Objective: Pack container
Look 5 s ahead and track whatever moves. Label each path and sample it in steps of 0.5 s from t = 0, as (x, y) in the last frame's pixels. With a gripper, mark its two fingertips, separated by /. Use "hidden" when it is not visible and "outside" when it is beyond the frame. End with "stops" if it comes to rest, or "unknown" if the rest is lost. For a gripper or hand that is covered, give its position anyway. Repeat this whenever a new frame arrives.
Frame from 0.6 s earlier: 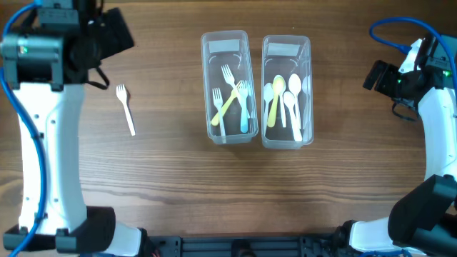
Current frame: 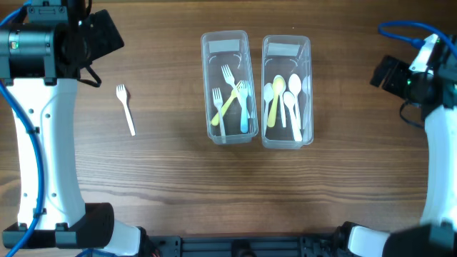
robot's left gripper: (59, 52)/(105, 34) (59, 52)/(105, 34) (59, 52)/(105, 34) (59, 52)/(105, 34) (59, 52)/(105, 34) (59, 52)/(105, 34) (9, 67)/(59, 37) (91, 140)/(126, 123) (102, 153)/(134, 138) (106, 155)/(137, 141) (106, 155)/(137, 141)
robot's right gripper: (377, 69)/(413, 85) (355, 66)/(401, 71) (341, 119)/(380, 123) (330, 139)/(366, 142) stops

